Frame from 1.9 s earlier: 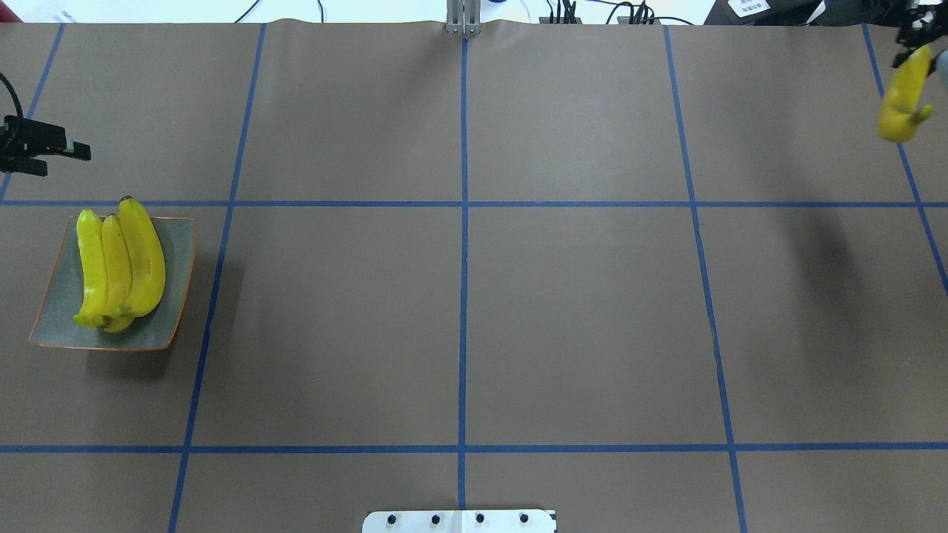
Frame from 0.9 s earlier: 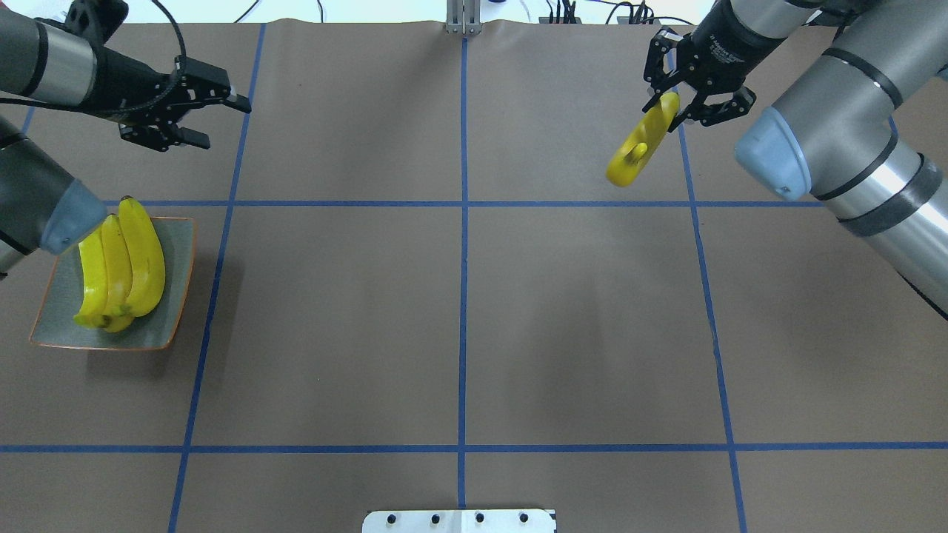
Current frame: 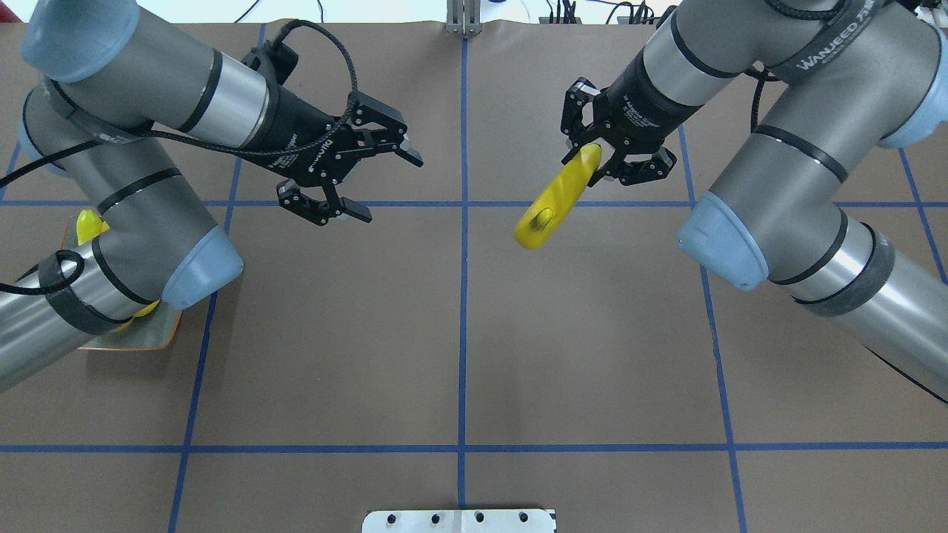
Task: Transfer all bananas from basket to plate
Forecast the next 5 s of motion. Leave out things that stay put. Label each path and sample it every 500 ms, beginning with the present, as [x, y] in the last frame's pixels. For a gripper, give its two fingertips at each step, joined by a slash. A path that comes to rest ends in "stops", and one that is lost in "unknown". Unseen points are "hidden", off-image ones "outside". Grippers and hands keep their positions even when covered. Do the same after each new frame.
yellow banana: [555, 198] [526, 198] [505, 203] [501, 207] [501, 209] [502, 211] [499, 214] [482, 216] [447, 214] [400, 212] [274, 200]
robot's left gripper: [378, 217]/[426, 166] [423, 240]/[474, 185] [430, 240]/[482, 185] [448, 253]/[500, 200] [457, 260]/[510, 207] [467, 267]/[517, 220] [485, 263]/[511, 238] [482, 268]/[507, 245] [472, 268]/[496, 245] [389, 263]/[408, 240] [260, 251]/[277, 227]
robot's right gripper: [558, 163]/[580, 182] [514, 150]/[537, 169] [509, 154]/[532, 172] [502, 157]/[526, 174] [502, 158]/[526, 175] [503, 158]/[526, 175] [502, 160]/[526, 177] [494, 151]/[533, 181] [490, 137]/[548, 181] [532, 117]/[587, 163] [584, 104]/[636, 148]

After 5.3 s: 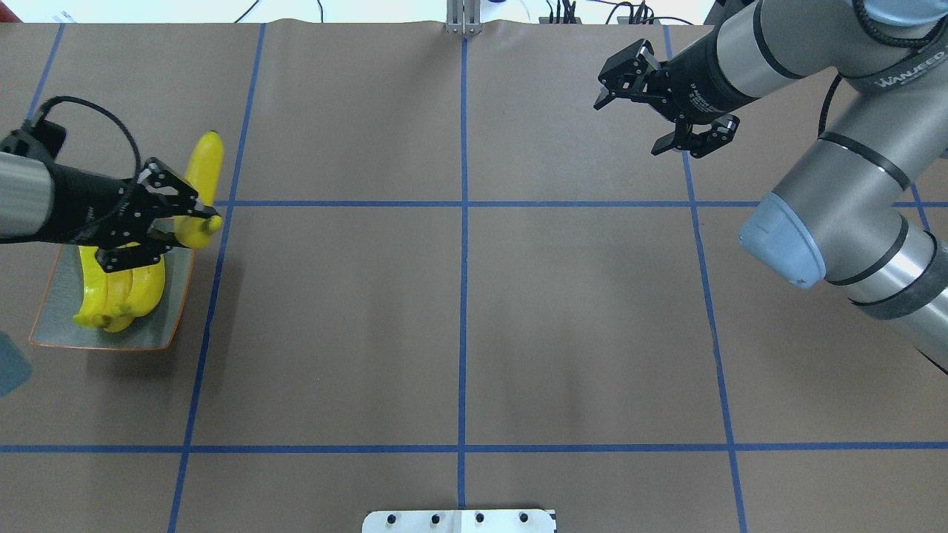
yellow banana: [200, 192] [137, 195] [133, 209] [129, 224] [104, 224] [78, 220] [76, 216] [74, 222] [82, 236] [101, 256] [99, 265]
robot's left gripper: [185, 238]/[200, 213] [144, 238]/[158, 214] [143, 247]/[157, 224] [131, 264]/[148, 244] [76, 276]/[96, 262] [53, 261]/[73, 253] [53, 248]/[73, 247] [45, 243]/[65, 250] [57, 254]/[75, 264] [75, 271]/[91, 283] [69, 277]/[86, 289]

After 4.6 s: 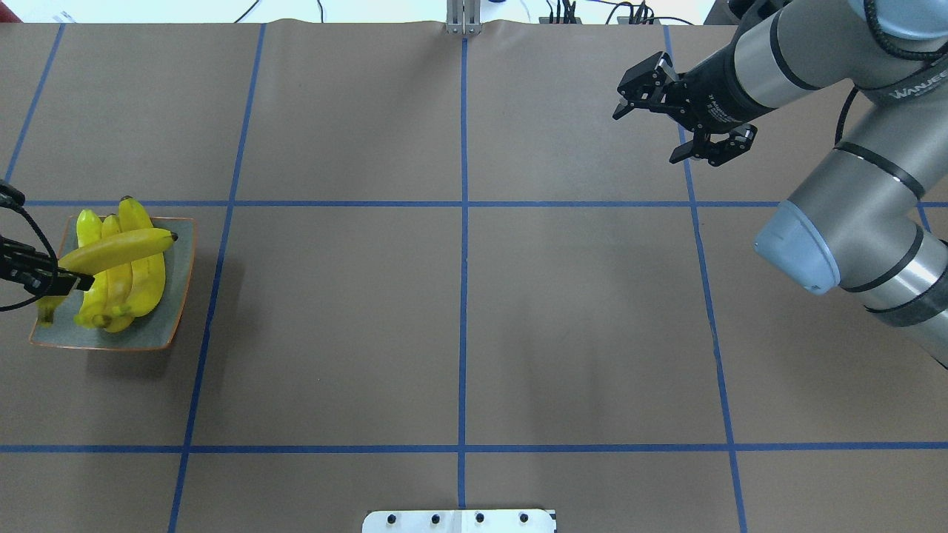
yellow banana: [104, 259] [98, 266] [101, 284] stops
robot's left gripper: [74, 272]/[91, 284] [69, 277]/[85, 289] [55, 272]/[88, 296] [53, 264]/[88, 291] [40, 228]/[81, 249] outside/[45, 203] outside outside outside outside outside
robot's right gripper: [614, 117]/[665, 157] [614, 118]/[665, 158] [613, 118]/[665, 158] [620, 111]/[672, 151] [710, 98]/[767, 123] [841, 125]/[904, 123] outside outside outside outside outside

